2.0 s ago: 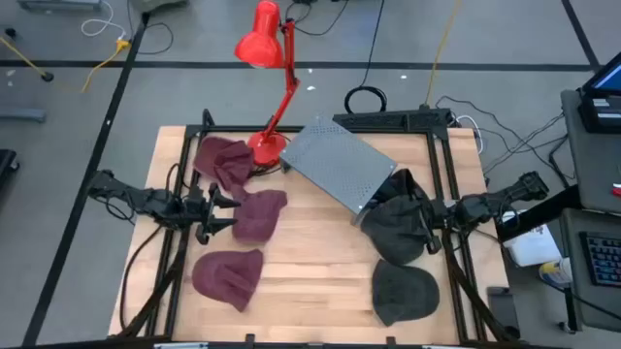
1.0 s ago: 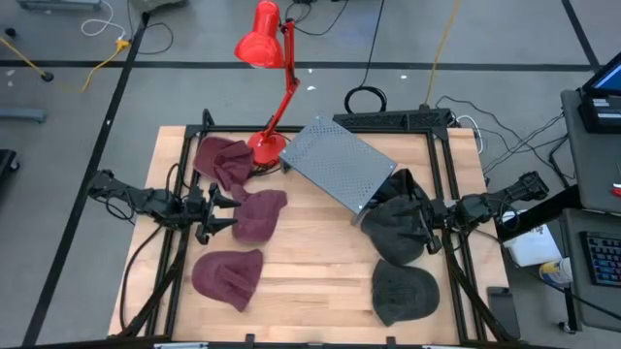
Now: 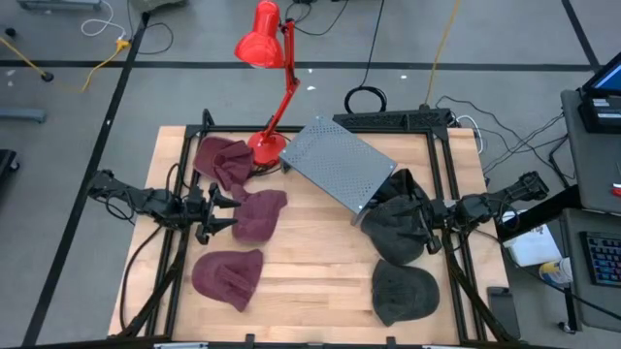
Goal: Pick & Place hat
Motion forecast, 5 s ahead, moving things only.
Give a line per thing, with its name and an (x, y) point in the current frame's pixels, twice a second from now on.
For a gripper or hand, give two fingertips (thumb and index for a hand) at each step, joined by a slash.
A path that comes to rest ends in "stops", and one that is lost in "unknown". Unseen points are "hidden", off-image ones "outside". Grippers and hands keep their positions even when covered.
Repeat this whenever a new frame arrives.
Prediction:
robot's left gripper: (240, 206)/(237, 222) (240, 206)/(237, 222) (240, 206)/(237, 222) (239, 204)/(235, 220) (239, 200)/(236, 217) (250, 201)/(254, 214) (242, 212)/(249, 221) (236, 209)/(241, 223) (218, 204)/(221, 220) (213, 177)/(219, 193) (195, 149)/(202, 164)

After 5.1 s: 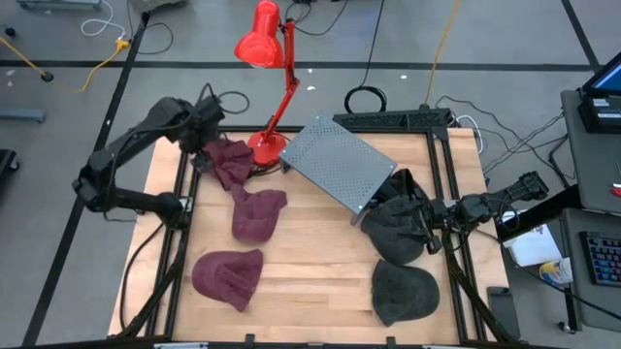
human hand: outside outside (125, 347)/(95, 344) (140, 347)/(98, 340) (162, 347)/(112, 331) (179, 347)/(134, 334) (193, 347)/(153, 337) (196, 347)/(156, 337) (192, 347)/(152, 340) (160, 347)/(134, 344) outside
robot's left gripper: (191, 147)/(200, 161) (197, 143)/(209, 152) (203, 128)/(219, 131) (204, 121)/(220, 117) (213, 126)/(225, 117) (216, 134)/(228, 124) (219, 146)/(229, 136) (221, 150)/(230, 143) (226, 149)/(228, 149) (220, 142)/(221, 142) (221, 140)/(221, 140)

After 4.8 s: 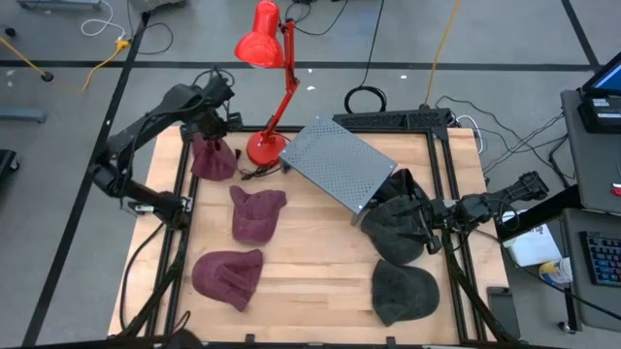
maroon baseball cap: (213, 157) (216, 162) (243, 179) (263, 202) (283, 226) (303, 233) (325, 217) (330, 195) (322, 177) (308, 166) (302, 165)
robot's left gripper: (219, 138)/(219, 138) (224, 151)/(225, 151) (244, 175)/(245, 175) (258, 216)/(258, 216) (266, 239)/(266, 240) (289, 246)/(289, 246) (309, 229)/(308, 229) (311, 209)/(311, 209) (303, 198)/(303, 198) (285, 185)/(285, 186) (275, 182)/(275, 183)
robot's right gripper: (398, 234)/(392, 218) (397, 234)/(392, 218) (398, 235)/(392, 218) (398, 235)/(392, 218) (398, 235)/(392, 218) (399, 234)/(393, 217) (415, 210)/(405, 199) (403, 203)/(395, 193) (368, 199)/(362, 189) (342, 201)/(332, 188) (349, 208)/(339, 199)

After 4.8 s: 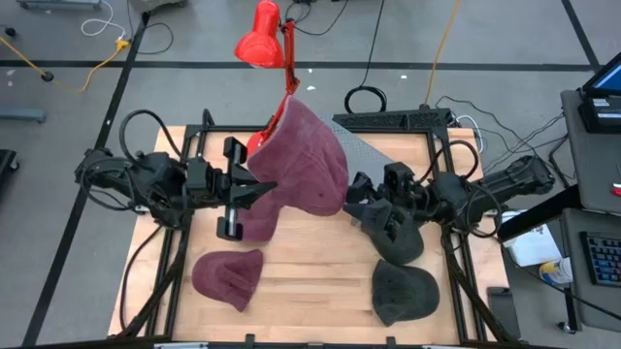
maroon baseball cap: (300, 163) (304, 168) (332, 179) (378, 189) (358, 167) (343, 146) (322, 132) (315, 133) (309, 136) (304, 140) (310, 140)
robot's left gripper: (275, 181)/(275, 182) (275, 182)/(275, 184) (286, 184)/(287, 196) (285, 203)/(286, 219) (285, 205)/(286, 218) (282, 209)/(283, 223) (279, 201)/(280, 214) (278, 194)/(280, 206) stops
robot's right gripper: (347, 208)/(335, 195) (345, 204)/(343, 202) (376, 188)/(375, 188) (373, 169)/(373, 169) (365, 150)/(365, 150) (344, 124)/(344, 124) (319, 106)/(319, 106) (308, 107)/(308, 107) (312, 117)/(312, 117) (320, 123)/(320, 123) (330, 126)/(330, 126)

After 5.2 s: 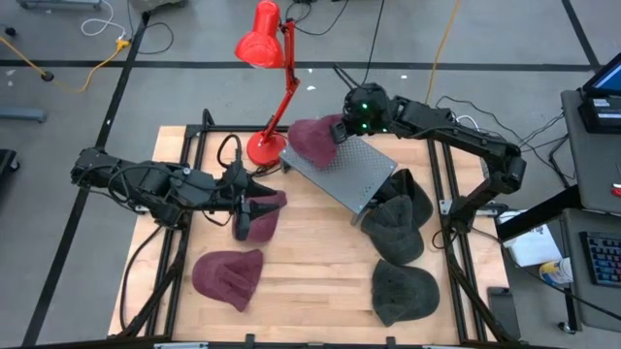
robot's left gripper: (277, 193)/(280, 206) (277, 195)/(279, 208) (277, 196)/(279, 209) (277, 198)/(279, 211) (277, 198)/(279, 211) (277, 200)/(279, 212) (272, 215)/(274, 225) (260, 221)/(262, 234) (238, 229)/(238, 243) (240, 234)/(240, 248) (243, 240)/(243, 252)
robot's right gripper: (336, 123)/(336, 123) (334, 131)/(334, 131) (332, 132)/(333, 132) (330, 136)/(339, 132) (338, 138)/(349, 133) (351, 164)/(362, 156) (359, 198)/(365, 188) stops

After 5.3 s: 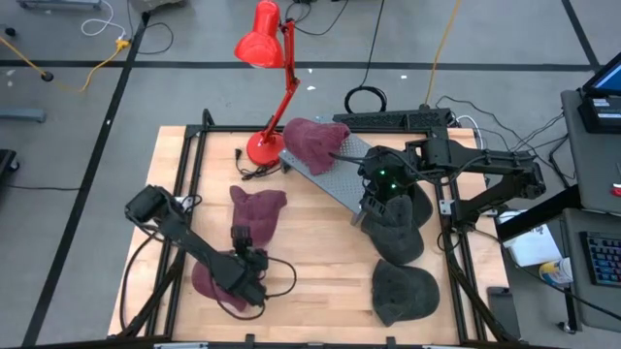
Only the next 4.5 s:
maroon baseball cap: (257, 213) (259, 209) (259, 209) (259, 207) (256, 203) (255, 211) (268, 224) (282, 218) (290, 212) (294, 206)
maroon baseball cap: (228, 277) (227, 276) (225, 275) (224, 270) (221, 264) (221, 263) (224, 266) (232, 270) stops
robot's left gripper: (245, 238)/(245, 249) (243, 235)/(245, 245) (241, 226)/(244, 236) (245, 220)/(246, 228) (246, 218)/(246, 224) (241, 227)/(241, 228) (255, 240)/(255, 240) (248, 226)/(249, 227) (244, 217)/(244, 217) (255, 214)/(256, 214)
robot's right gripper: (360, 202)/(365, 191) (356, 201)/(362, 190) (355, 201)/(360, 189) (352, 200)/(357, 189) (347, 199)/(352, 187) (347, 199)/(352, 187) (349, 200)/(353, 188) (350, 202)/(354, 190) (342, 202)/(346, 190) (316, 202)/(317, 187)

